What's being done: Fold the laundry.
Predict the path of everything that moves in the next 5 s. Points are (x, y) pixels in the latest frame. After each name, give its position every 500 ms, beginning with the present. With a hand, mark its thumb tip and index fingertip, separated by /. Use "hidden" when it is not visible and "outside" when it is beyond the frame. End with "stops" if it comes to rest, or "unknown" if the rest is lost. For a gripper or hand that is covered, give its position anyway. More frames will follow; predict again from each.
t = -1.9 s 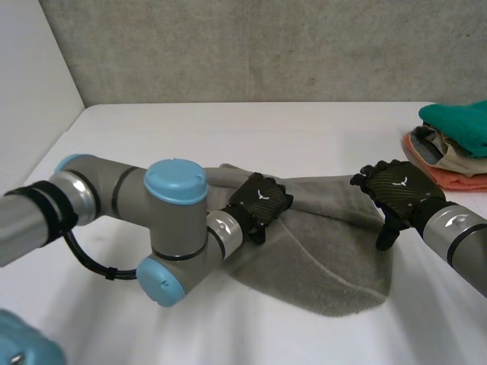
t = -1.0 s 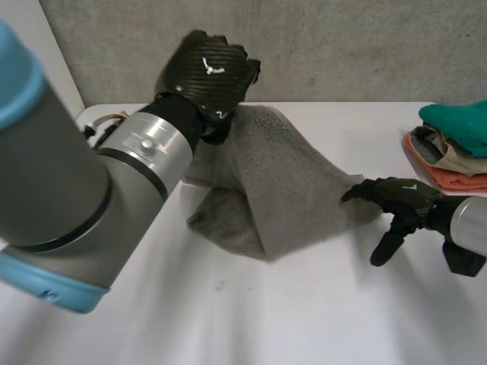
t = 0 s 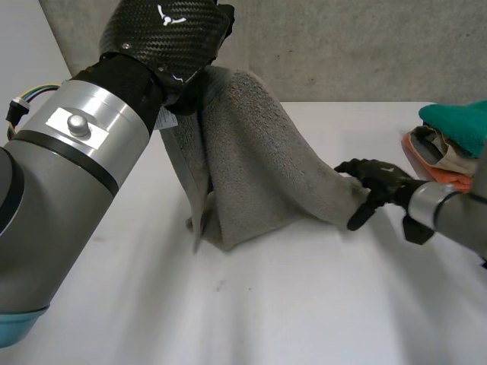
gray towel: (250, 163) (252, 125) (254, 87) (263, 114) (274, 158) (276, 185) (273, 203) (270, 220) (272, 218) (272, 221) (289, 222)
left robot hand: (191, 108)/(229, 29) outside outside outside (128, 170)/(134, 126) (129, 175)/(135, 134) (130, 183)/(137, 147) (132, 192)/(139, 160) (147, 201)/(159, 157) (150, 208)/(162, 159) (121, 198)/(133, 132)
right robot hand: (351, 227)/(336, 170) outside outside outside (368, 221)/(369, 179) (375, 217)/(373, 179) (389, 210)/(381, 180) (402, 204)/(388, 181) (409, 234)/(386, 182) (432, 231)/(414, 196) (366, 175)/(343, 142)

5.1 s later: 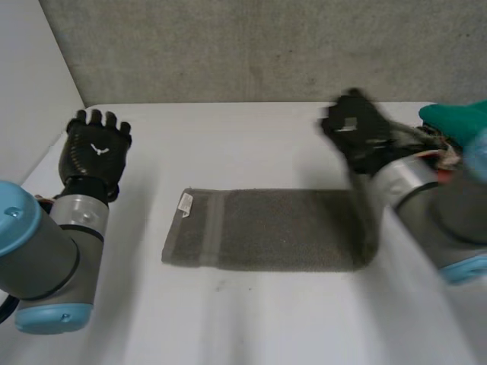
gray towel: (293, 222) (269, 224) (256, 227) (228, 230) (230, 230) (229, 230) (228, 229) (227, 228) (273, 214) (319, 200) (330, 186)
left robot hand: (113, 195)/(126, 125) (159, 208)/(179, 138) (187, 221)/(212, 153) (140, 200)/(156, 125) (196, 267)/(214, 198) (206, 248)/(235, 175) (216, 229)/(256, 152) (226, 210)/(278, 129) (222, 204)/(273, 122) (218, 199)/(268, 115) (218, 199)/(268, 115)
right robot hand: (348, 161)/(324, 128) (330, 227)/(307, 179) (335, 252)/(320, 221) (199, 262)/(167, 224) (253, 253)/(236, 195) (250, 258)/(229, 203) (248, 263)/(221, 211) (245, 268)/(214, 219) (292, 244)/(264, 196) (338, 221)/(313, 173) (346, 201)/(324, 158)

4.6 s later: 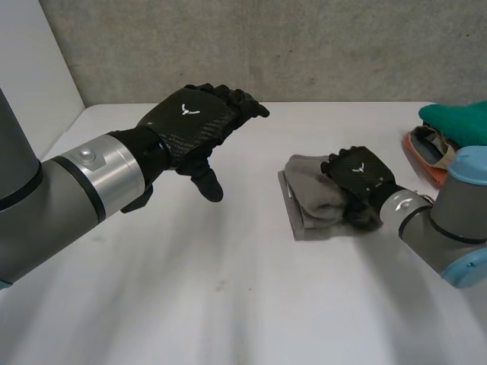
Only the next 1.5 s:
gray towel: (329, 198) (330, 183) (332, 167) (333, 152)
right robot hand: (348, 216)/(323, 169) (345, 197)/(324, 155) (343, 178)/(324, 142) (340, 160)/(324, 129)

